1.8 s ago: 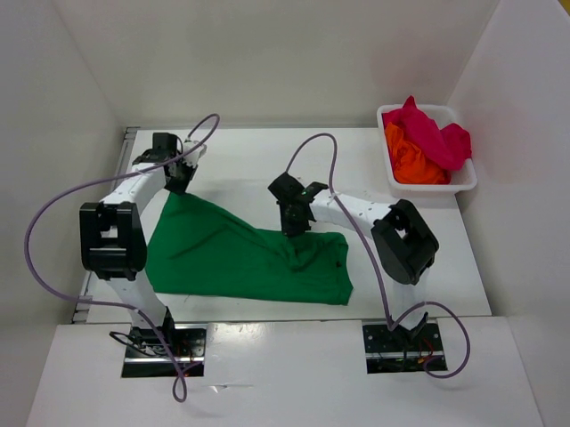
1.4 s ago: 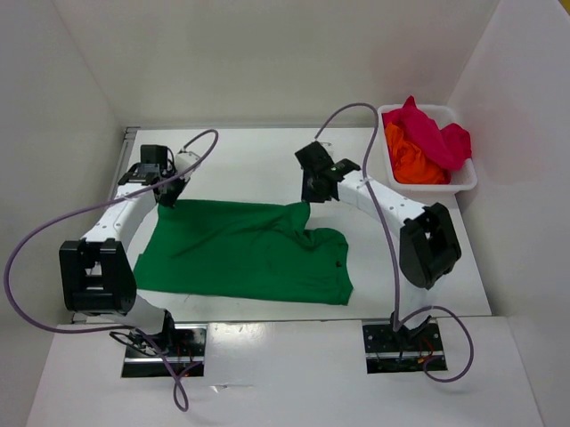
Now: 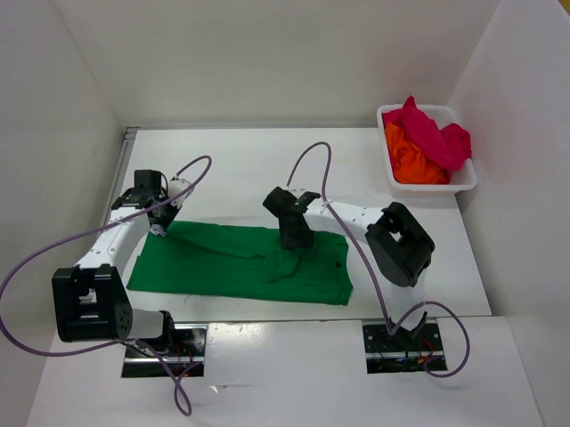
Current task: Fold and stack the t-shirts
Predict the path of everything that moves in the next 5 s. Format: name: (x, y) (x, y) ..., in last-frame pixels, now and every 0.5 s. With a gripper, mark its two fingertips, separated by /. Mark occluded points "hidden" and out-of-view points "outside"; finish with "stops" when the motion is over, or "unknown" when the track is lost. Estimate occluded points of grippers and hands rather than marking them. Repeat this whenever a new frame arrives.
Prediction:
green t-shirt: (242, 263) (242, 263) (247, 244) (245, 257) (243, 263) stops
robot's left gripper: (160, 228)/(160, 228) (160, 229)/(160, 229) (164, 193)/(164, 193) (163, 206)/(163, 206) (158, 228)/(158, 228) (156, 239)/(158, 241) (136, 245)/(149, 254) (118, 250)/(135, 259) stops
robot's right gripper: (290, 247)/(303, 246) (299, 246)/(299, 246) (324, 187)/(324, 187) (330, 218)/(330, 218) (328, 252)/(328, 252) (325, 261)/(330, 263) (308, 253)/(319, 255) (281, 238)/(293, 238) (282, 245)/(288, 245) (281, 252)/(281, 252) (269, 278)/(271, 277)

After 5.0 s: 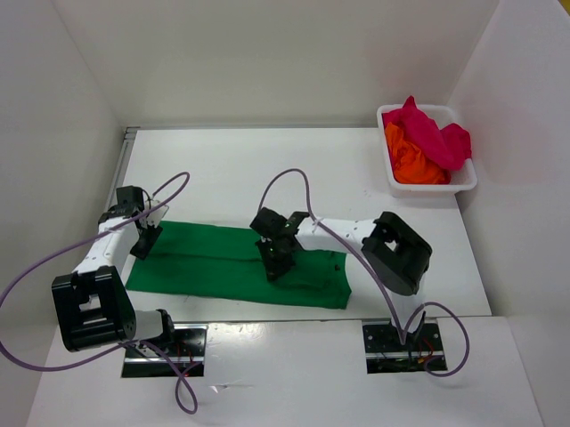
robot's left gripper: (120, 249)/(137, 257) (118, 240)/(136, 248) (131, 224)/(151, 233) (140, 219)/(159, 229) (236, 223)/(245, 241) (258, 243)/(259, 264) (272, 259)/(262, 279) (274, 284)/(263, 293) (276, 280)/(270, 285) (272, 281)/(265, 286) (269, 283)/(266, 285)
robot's right gripper: (269, 280)/(271, 279) (275, 273)/(279, 273) (310, 275)/(310, 275) (312, 296)/(312, 296) (324, 284)/(327, 286) (318, 292)/(322, 293) (316, 287)/(321, 289) (317, 285)/(322, 287) (316, 285)/(321, 287) (318, 287)/(323, 289) (318, 293)/(321, 294)

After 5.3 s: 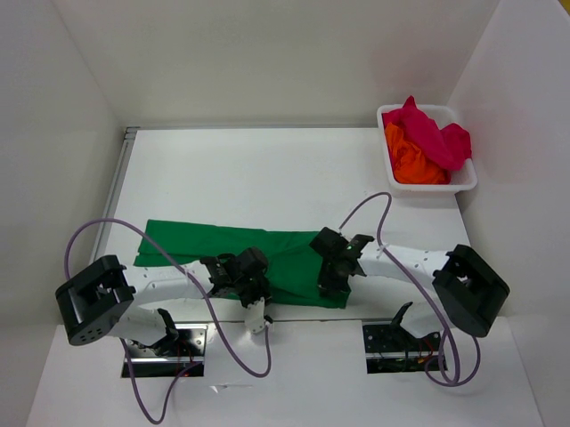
green t-shirt: (240, 265) (240, 265) (240, 265) (240, 265) (239, 249) (239, 232) (239, 215) (240, 211) (242, 210) (249, 209) (258, 210)
robot's left gripper: (268, 283)/(265, 285) (282, 261)/(268, 278) (227, 218)/(231, 245) (150, 203)/(171, 214) (144, 219)/(158, 225) (130, 225)/(143, 229) (131, 234)/(146, 236) (137, 237)/(153, 239) (148, 221)/(166, 223) (150, 216)/(168, 217) (153, 212)/(172, 215)
robot's right gripper: (322, 293)/(322, 293) (324, 281)/(338, 288) (331, 293)/(353, 307) (333, 297)/(346, 304) (335, 296)/(335, 296) (331, 252)/(331, 252) (318, 171)/(318, 171) (315, 149)/(336, 151) (262, 205)/(289, 203) (217, 281)/(241, 273) (224, 282)/(227, 281)

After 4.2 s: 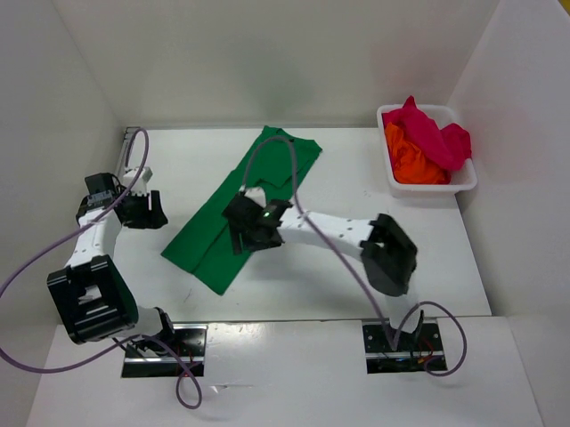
green t-shirt: (243, 209) (252, 210) (262, 210) (271, 211) (276, 216) (277, 216) (277, 215) (277, 212) (277, 208) (277, 192) (278, 187)
robot's left gripper: (149, 219)/(167, 220) (153, 214)/(172, 216) (153, 212)/(172, 215) (186, 200)/(202, 216) (242, 244)/(235, 267) (250, 271)/(235, 285) (254, 284)/(240, 293) (253, 290)/(253, 290) (253, 266)/(253, 266) (248, 216)/(249, 217) (252, 193)/(252, 193)
robot's right gripper: (241, 249)/(266, 244) (212, 285)/(235, 276) (227, 281)/(227, 281) (300, 282)/(300, 282) (304, 289)/(318, 289) (304, 286)/(318, 287) (305, 287)/(319, 289) (310, 294)/(316, 295) (308, 277)/(308, 277) (307, 220)/(307, 220) (309, 192)/(309, 192)

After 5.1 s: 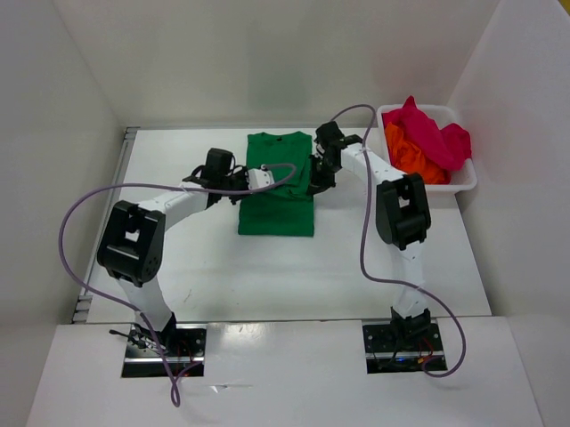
green t-shirt: (278, 185) (278, 185) (278, 185) (278, 185) (278, 185) (278, 185) (277, 194) (280, 229) (280, 236) (277, 231) (279, 227)
robot's left gripper: (253, 190)/(253, 190) (249, 178)/(254, 196) (233, 164)/(244, 184) (236, 216)/(234, 243) (246, 218)/(242, 239) (245, 229)/(245, 229) (248, 242)/(248, 242) (236, 268)/(236, 268) (243, 238)/(243, 238) (247, 203)/(247, 203) (254, 194)/(254, 194)
robot's right gripper: (309, 195)/(309, 195) (306, 186)/(319, 188) (308, 191)/(308, 191) (302, 209)/(316, 210) (308, 227)/(322, 230) (306, 231)/(314, 233) (312, 241)/(312, 241) (309, 283)/(309, 283) (311, 260)/(311, 260) (314, 223)/(314, 223) (316, 208)/(316, 208)

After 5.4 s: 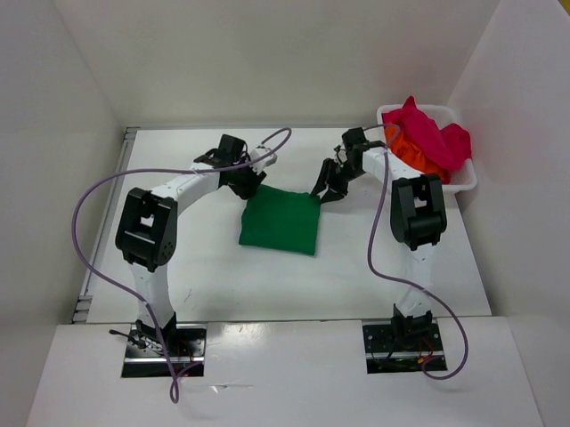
green t-shirt: (281, 221) (281, 221) (281, 220) (281, 219) (281, 219) (281, 219) (251, 207) (186, 173) (156, 153) stops
robot's left gripper: (248, 188)/(254, 195) (240, 185)/(252, 201) (258, 185)/(268, 201) (241, 186)/(254, 197) (241, 203)/(258, 213) (254, 218)/(255, 218) (222, 203)/(222, 203) (161, 175)/(161, 175) (132, 158)/(132, 158) (123, 155)/(129, 156) (108, 143)/(130, 147)
robot's right gripper: (311, 196)/(319, 202) (319, 183)/(319, 183) (309, 205)/(309, 205) (314, 200)/(314, 200) (317, 180)/(317, 180) (326, 172)/(326, 172) (334, 171)/(334, 171) (334, 170)/(335, 170) (329, 172)/(330, 172) (325, 176)/(326, 177) (321, 176)/(327, 177)

